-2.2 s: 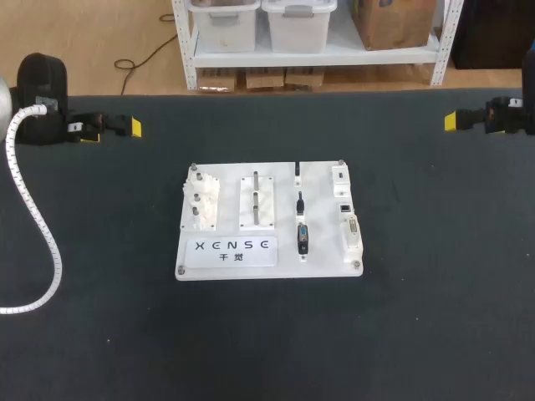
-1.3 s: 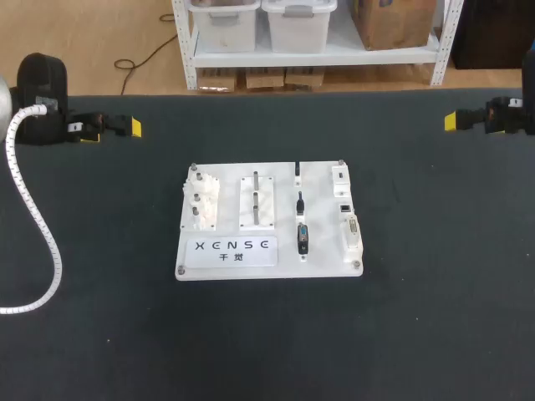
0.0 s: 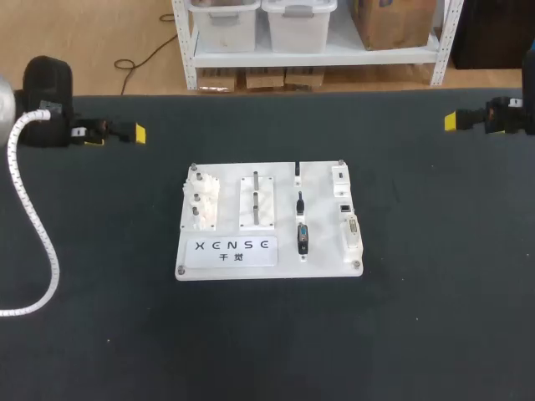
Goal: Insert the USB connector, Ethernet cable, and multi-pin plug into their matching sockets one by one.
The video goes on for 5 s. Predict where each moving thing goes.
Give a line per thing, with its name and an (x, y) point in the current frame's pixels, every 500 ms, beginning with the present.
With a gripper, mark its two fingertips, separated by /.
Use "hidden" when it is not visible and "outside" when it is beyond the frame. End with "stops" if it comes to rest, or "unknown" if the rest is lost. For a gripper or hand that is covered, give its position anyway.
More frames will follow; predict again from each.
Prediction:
robot's left gripper: (103, 140)/(141, 138) (117, 127)/(142, 143) (148, 130)/(154, 162) (190, 131)/(184, 165) (190, 140)/(184, 172) (193, 145)/(190, 179) (203, 143)/(200, 178) (214, 147)/(211, 181) (223, 152)/(222, 184) stops

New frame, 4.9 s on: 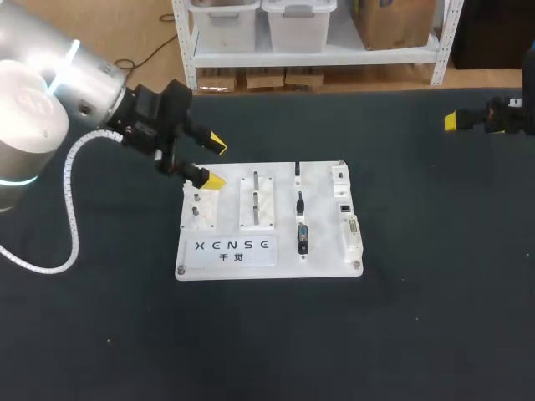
robot's right gripper: (448, 126)/(485, 128) (448, 126)/(485, 128) (448, 126)/(485, 128) (448, 126)/(485, 128) (448, 126)/(485, 128) (448, 126)/(485, 128) (403, 121)/(442, 120) (333, 131)/(381, 133) (302, 151)/(351, 149) (287, 160)/(336, 157) (289, 160)/(338, 157)

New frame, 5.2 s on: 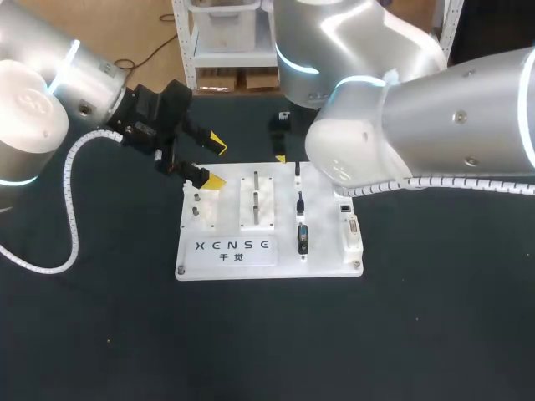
small black USB connector: (298, 169) (298, 169) (298, 169) (298, 169) (297, 166) (317, 159) (329, 161) (337, 164) (341, 167) stops
robot's right gripper: (288, 160)/(338, 157) (288, 167)/(336, 166) (284, 169)/(319, 167) (292, 171)/(305, 170) (296, 167)/(301, 167) (312, 155)/(317, 155) (342, 164)/(347, 164) (343, 167)/(347, 167) (340, 168)/(344, 168) (342, 171)/(347, 171) (339, 173)/(343, 173)

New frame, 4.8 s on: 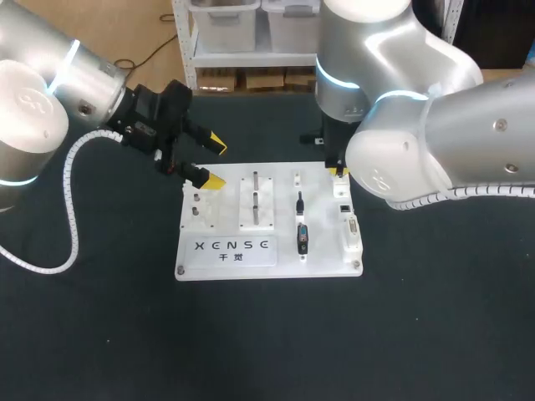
robot's right gripper: (338, 173)/(343, 173) (341, 172)/(346, 172) (345, 172)/(350, 172) (344, 172)/(348, 172) (325, 167)/(351, 167) (298, 164)/(348, 164) (284, 192)/(332, 192) (296, 205)/(320, 205) (297, 210)/(313, 209) (298, 205)/(308, 205) (298, 195)/(306, 195)

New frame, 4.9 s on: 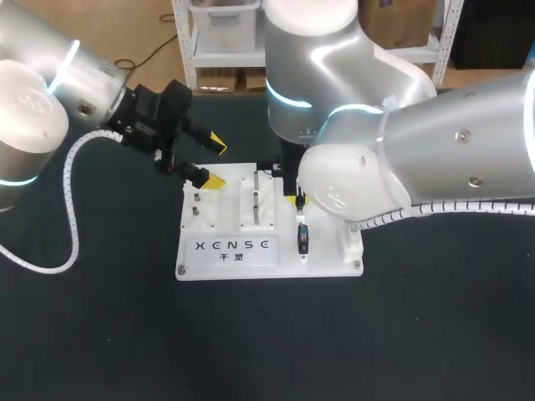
black Ethernet plug: (300, 200) (325, 188) (345, 196) stops
robot's right gripper: (298, 200)/(306, 200) (323, 190)/(331, 190) (344, 198)/(351, 198) stops

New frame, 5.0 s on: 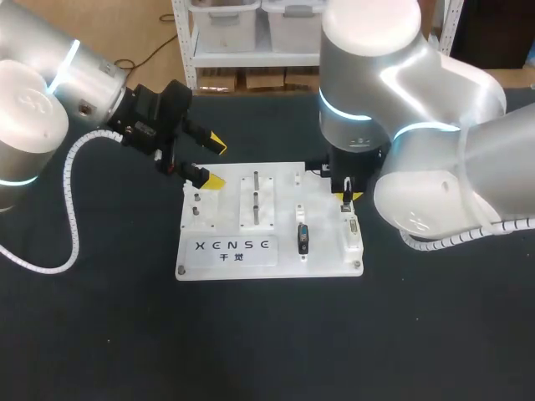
black and blue multi-pin plug: (303, 239) (303, 239) (303, 239) (303, 239) (303, 239) (303, 239) (303, 239) (303, 239) (312, 230) (327, 216) (344, 212)
robot's right gripper: (346, 197)/(353, 196) (348, 203)/(355, 202) (333, 188)/(350, 188) (293, 197)/(345, 196) (279, 229)/(332, 229) (285, 236)/(329, 236) (296, 238)/(322, 238) (301, 235)/(310, 235) (297, 227)/(306, 226) (311, 206)/(321, 206) (345, 205)/(355, 205)

